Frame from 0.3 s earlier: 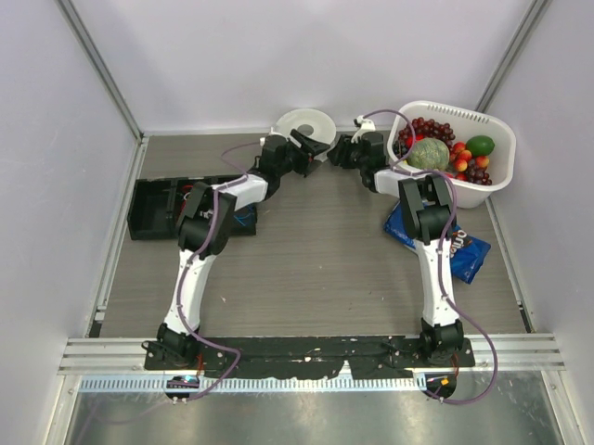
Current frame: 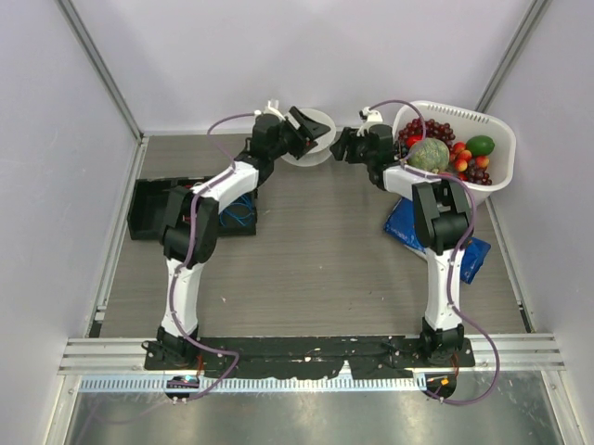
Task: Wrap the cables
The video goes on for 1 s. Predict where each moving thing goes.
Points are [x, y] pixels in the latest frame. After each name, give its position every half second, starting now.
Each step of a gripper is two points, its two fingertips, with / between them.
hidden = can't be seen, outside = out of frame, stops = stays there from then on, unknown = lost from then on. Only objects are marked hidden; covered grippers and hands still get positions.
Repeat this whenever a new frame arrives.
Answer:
robot's left gripper: [315, 142]/[327, 127] [278, 113]/[300, 101] [213, 144]/[242, 144]
robot's right gripper: [330, 149]/[346, 149] [338, 134]/[361, 130] [387, 140]/[412, 138]

